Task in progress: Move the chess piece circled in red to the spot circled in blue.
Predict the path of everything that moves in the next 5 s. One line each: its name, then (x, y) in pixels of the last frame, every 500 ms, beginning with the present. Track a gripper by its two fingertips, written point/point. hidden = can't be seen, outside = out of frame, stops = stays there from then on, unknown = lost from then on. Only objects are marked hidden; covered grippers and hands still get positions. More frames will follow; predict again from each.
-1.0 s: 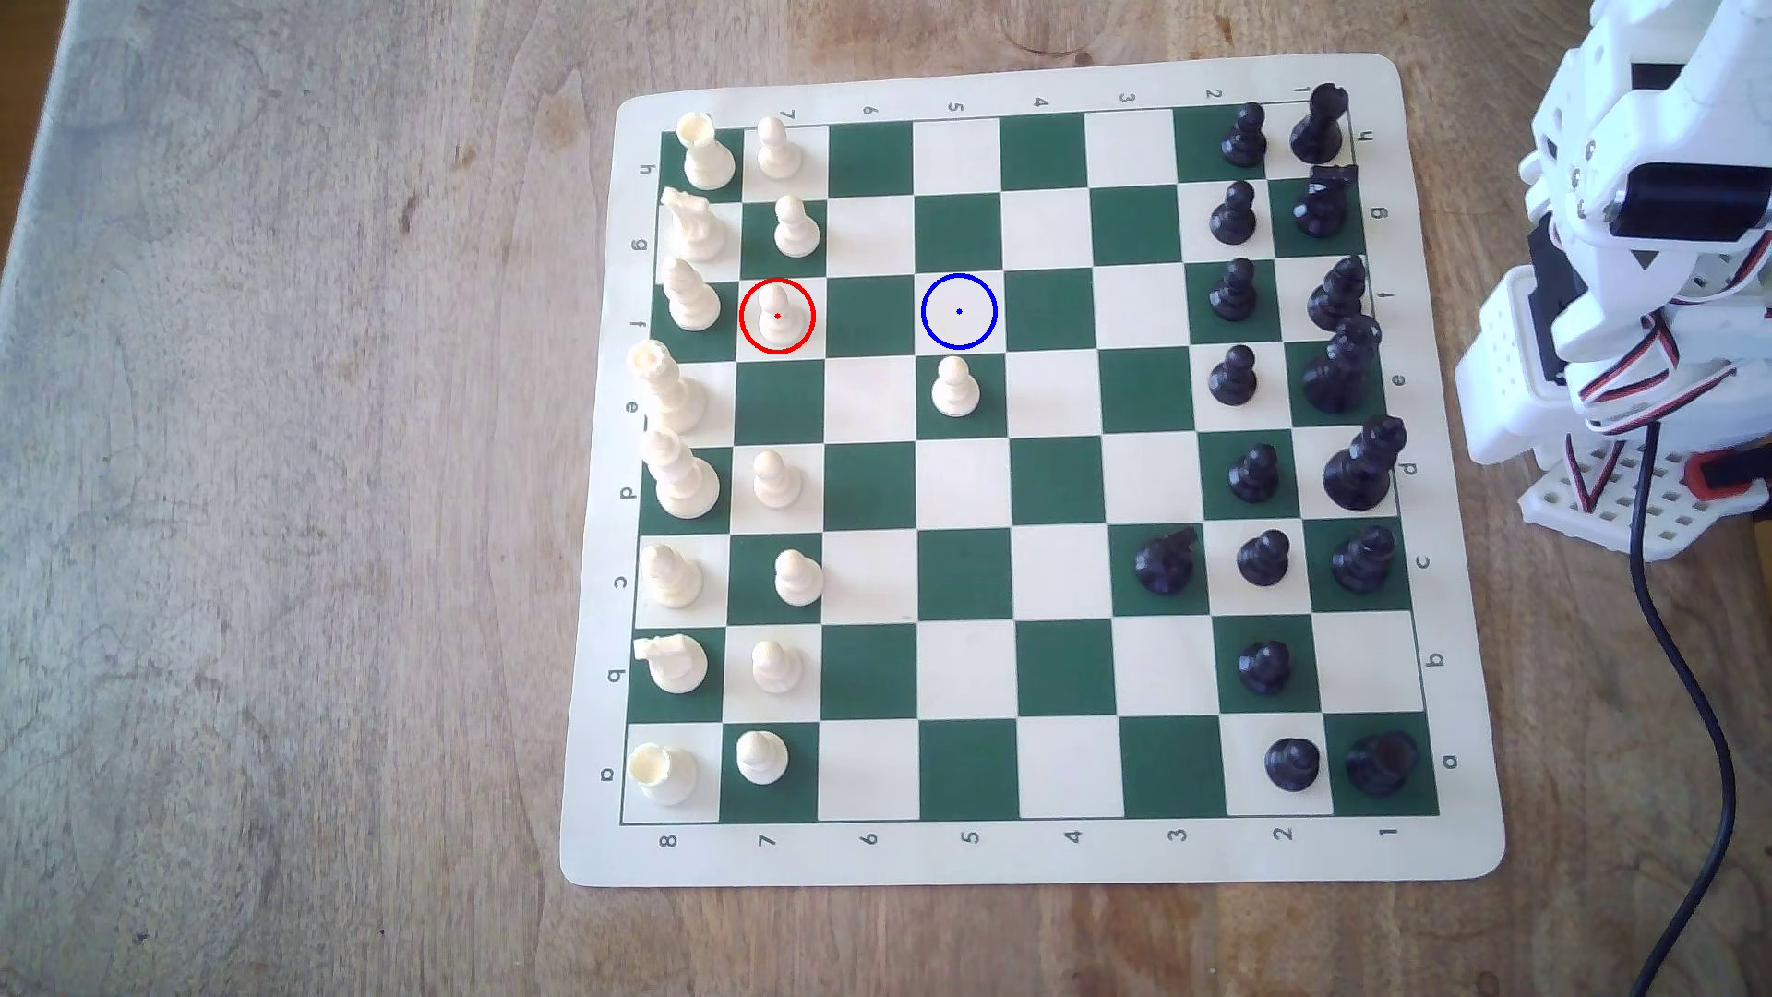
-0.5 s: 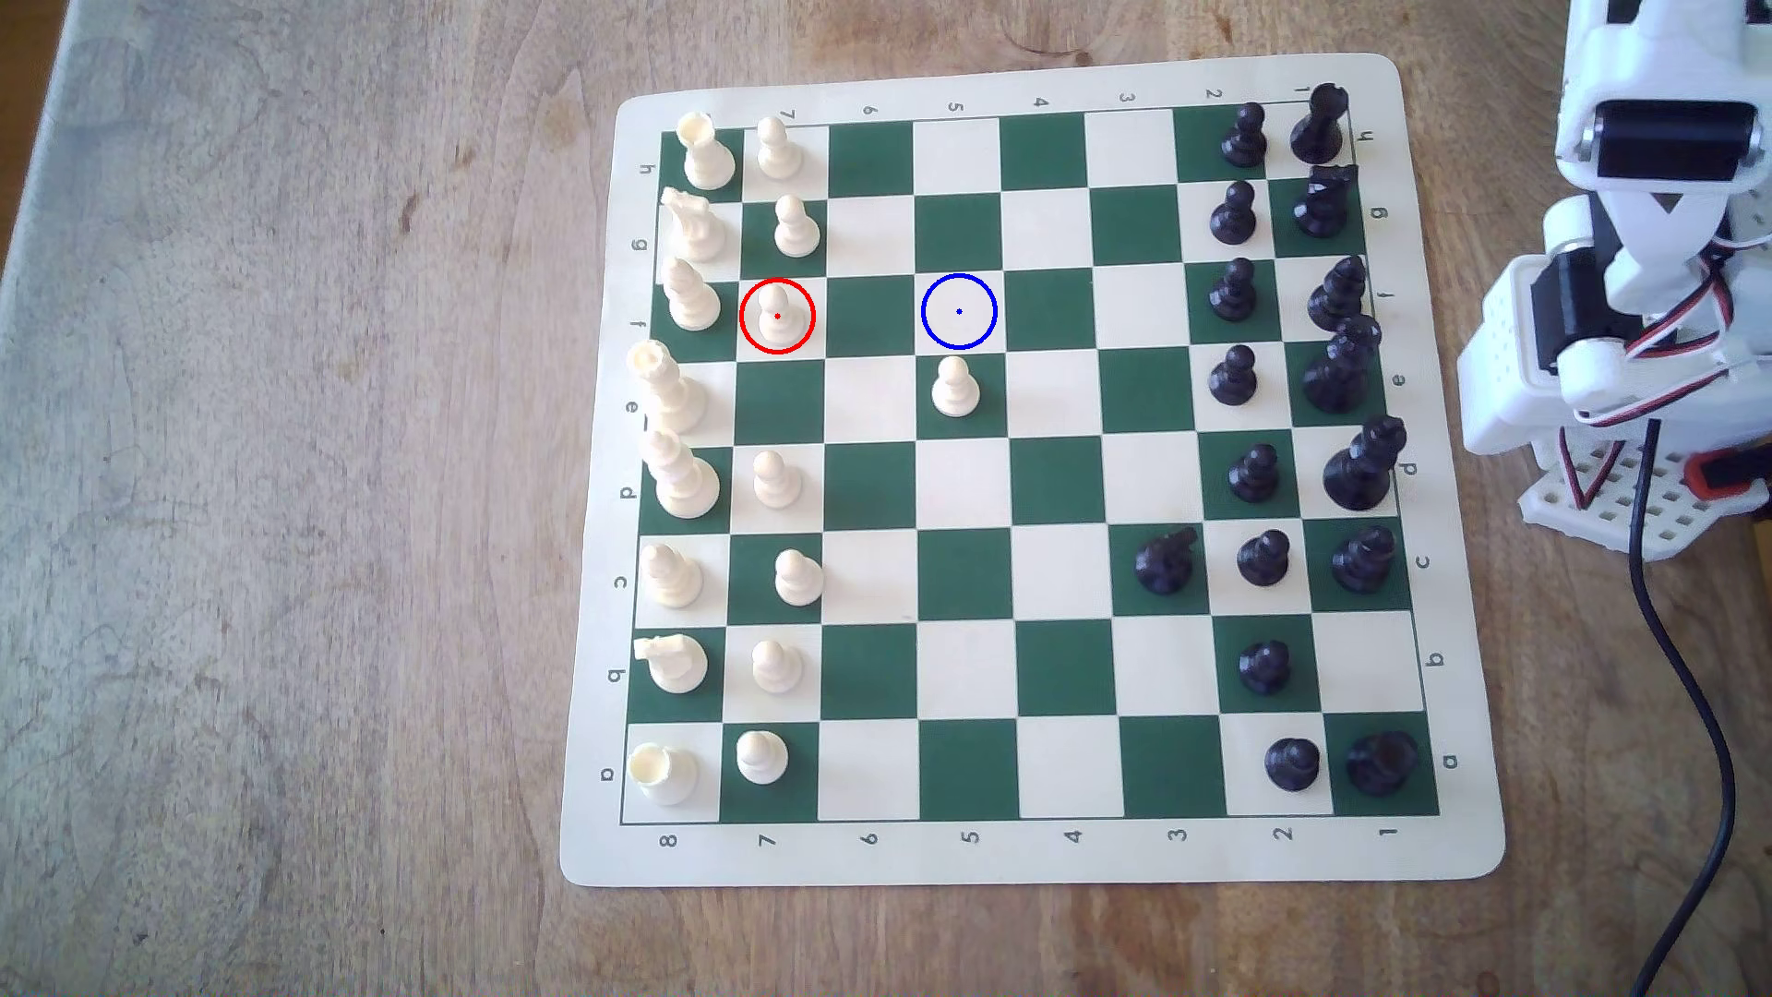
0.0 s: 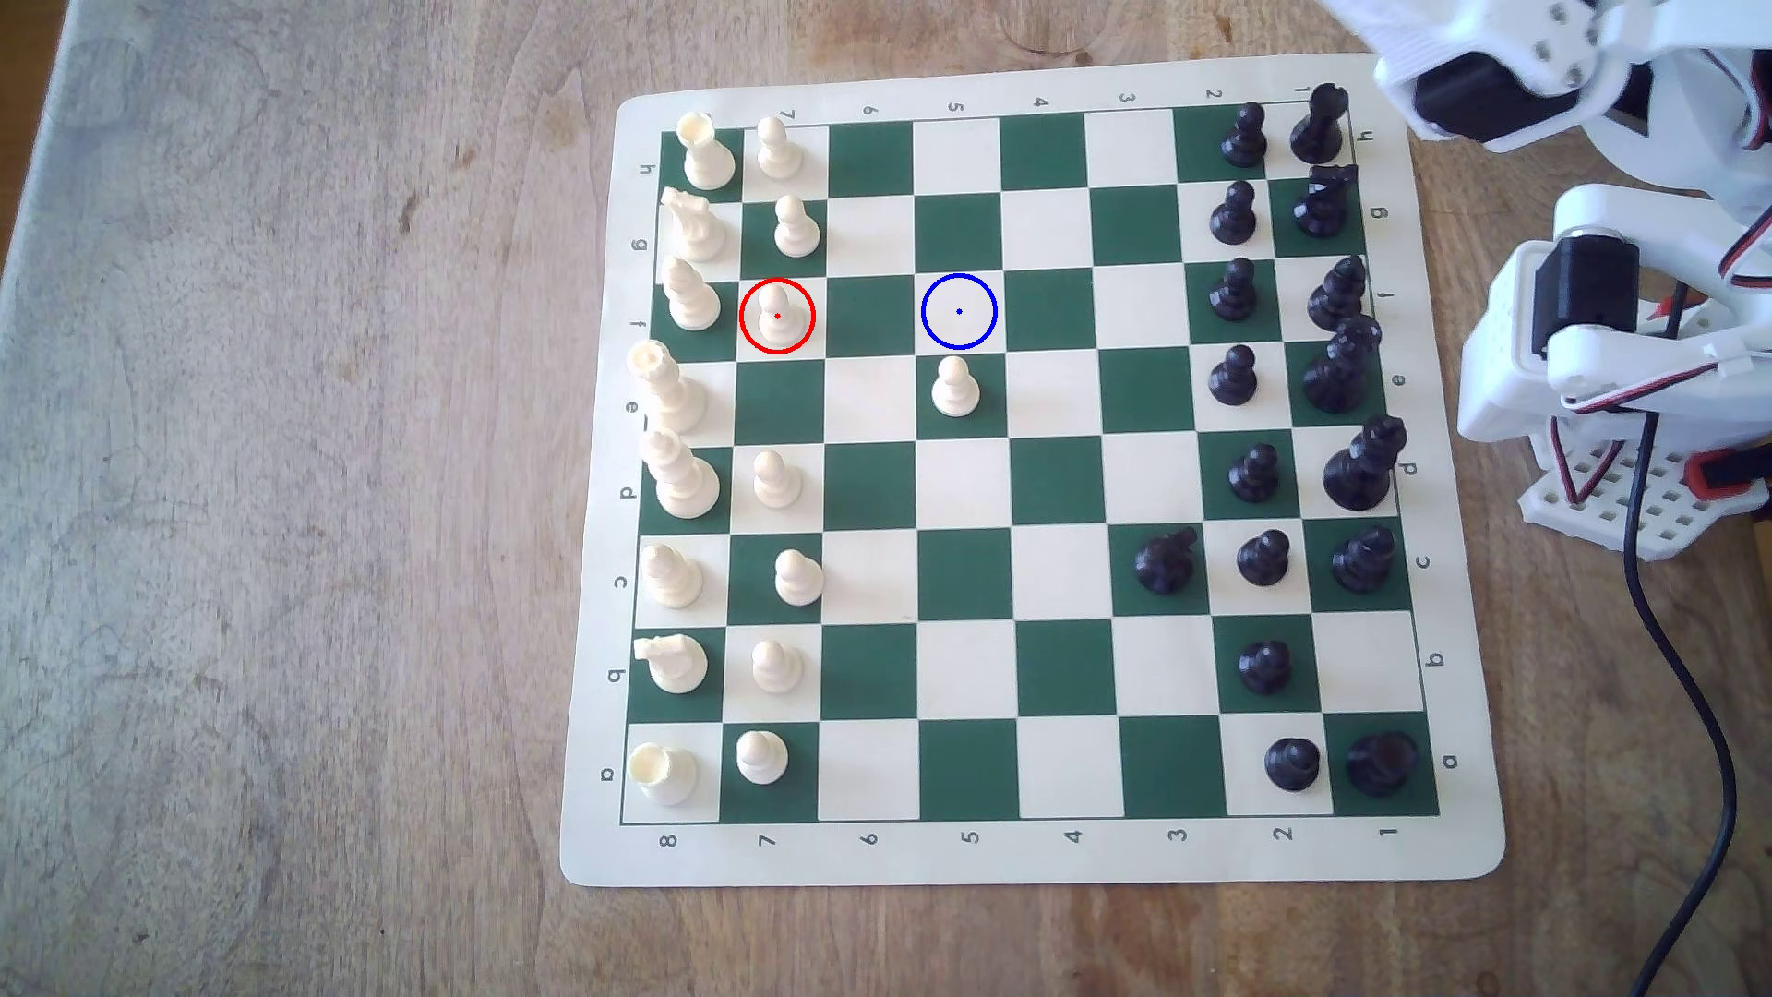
gripper: outside (965, 32)/(965, 32) (882, 108)/(882, 109) (812, 189)/(807, 204) (787, 227)/(779, 251) (766, 257)/(755, 286) (764, 274)/(752, 305) (768, 288)/(756, 319) (765, 300)/(753, 328) (769, 301)/(763, 316) (761, 298)/(756, 310)

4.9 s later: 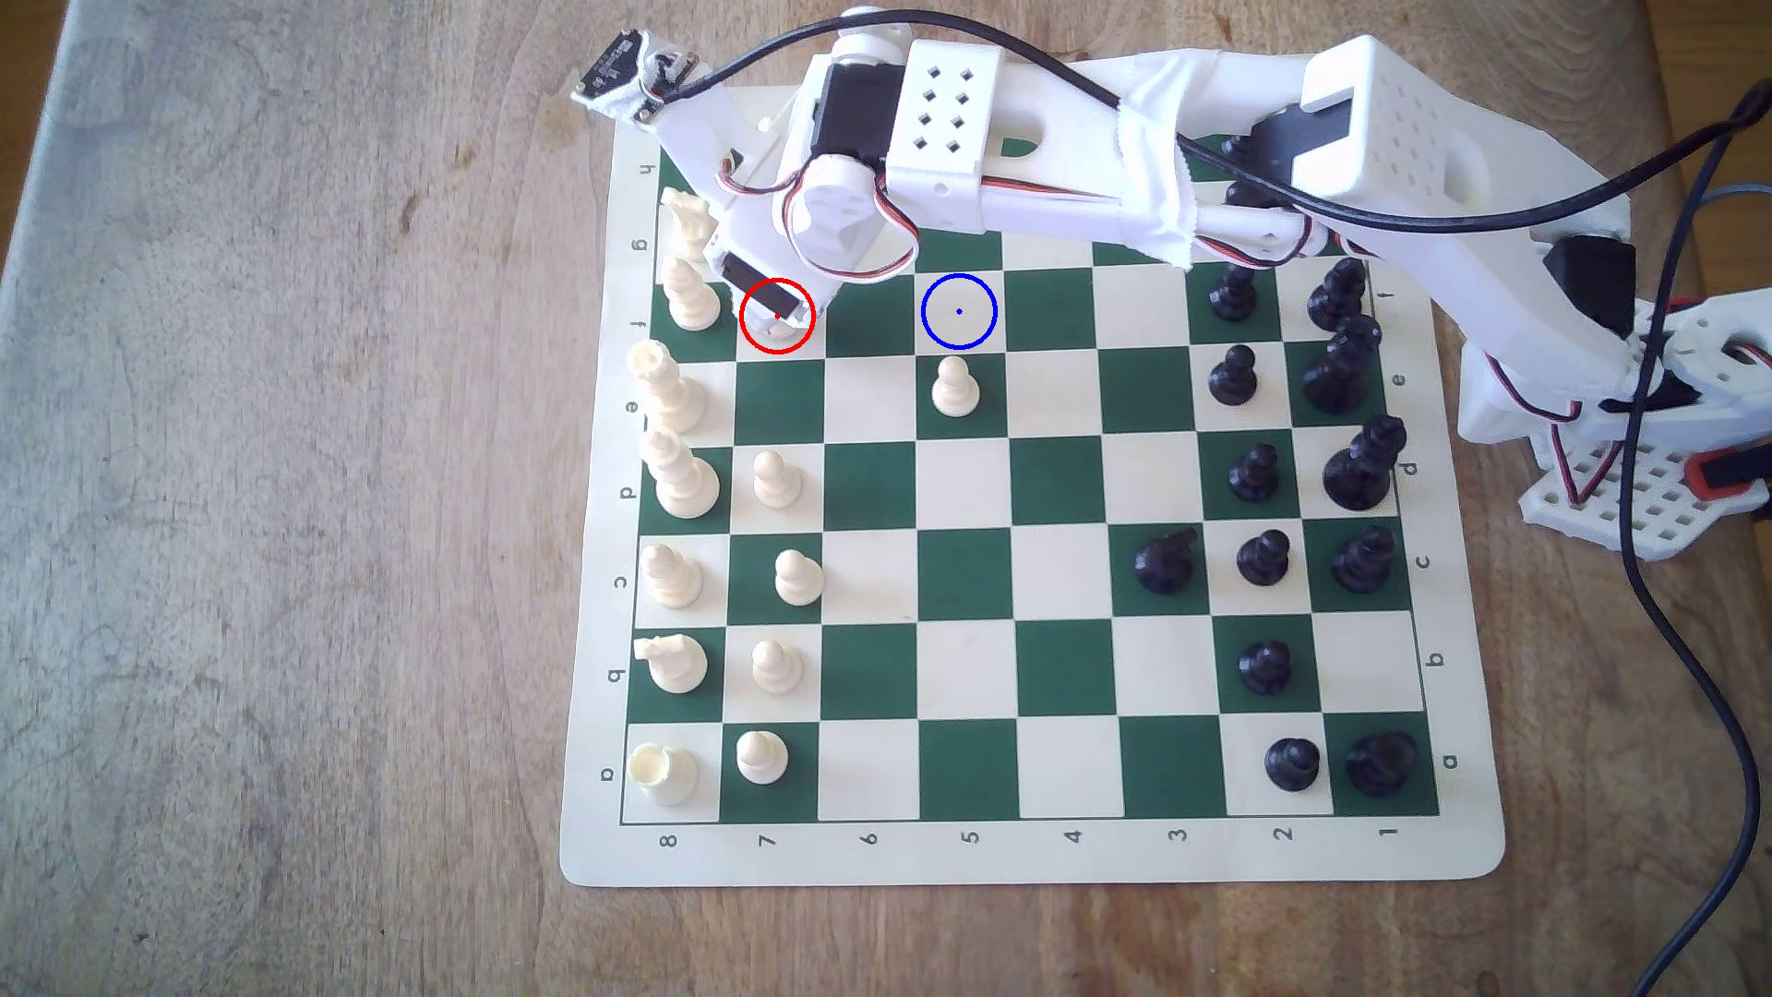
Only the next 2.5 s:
white pawn: (778, 316) (790, 302) (883, 284) (947, 295) stops
gripper: (764, 299)/(759, 311) (762, 279)/(757, 293) (880, 266)/(876, 280) (936, 276)/(932, 289) (933, 265)/(929, 278) (940, 284)/(936, 297)

